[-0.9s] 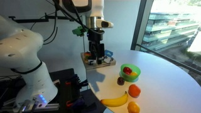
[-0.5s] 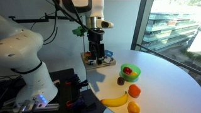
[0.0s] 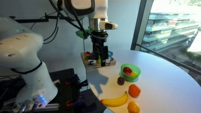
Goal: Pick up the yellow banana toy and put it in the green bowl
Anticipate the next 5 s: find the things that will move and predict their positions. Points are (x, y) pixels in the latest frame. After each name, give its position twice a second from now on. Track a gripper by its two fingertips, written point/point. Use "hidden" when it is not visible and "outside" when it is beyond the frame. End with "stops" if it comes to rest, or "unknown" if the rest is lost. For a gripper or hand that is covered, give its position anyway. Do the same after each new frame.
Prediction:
yellow toy banana: (116, 101) (116, 101) (116, 101) (116, 101) (116, 101) (116, 101) (117, 102) (117, 101) (118, 94) (121, 82) (123, 73)
gripper: (102, 67)/(97, 61) (107, 73)/(102, 66) (110, 84)/(106, 74) (112, 94)/(111, 82) (116, 104)/(114, 91) (117, 109)/(115, 95) (118, 110)/(117, 100) (118, 108)/(117, 102) (119, 100)/(117, 94) (123, 85)/(121, 81) (126, 75)/(124, 72)

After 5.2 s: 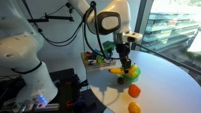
yellow toy banana: (124, 70) (126, 68) (127, 67) (129, 67) (129, 68) (129, 70) stops
gripper: (126, 73)/(124, 70) (129, 72)/(127, 68) (131, 70)/(129, 67) (133, 70)/(131, 67) (133, 71)/(131, 68) (132, 73)/(130, 70) (134, 73)/(130, 67) (134, 70)/(130, 64) (131, 67)/(126, 62) (125, 65)/(119, 60) (122, 64)/(114, 58)

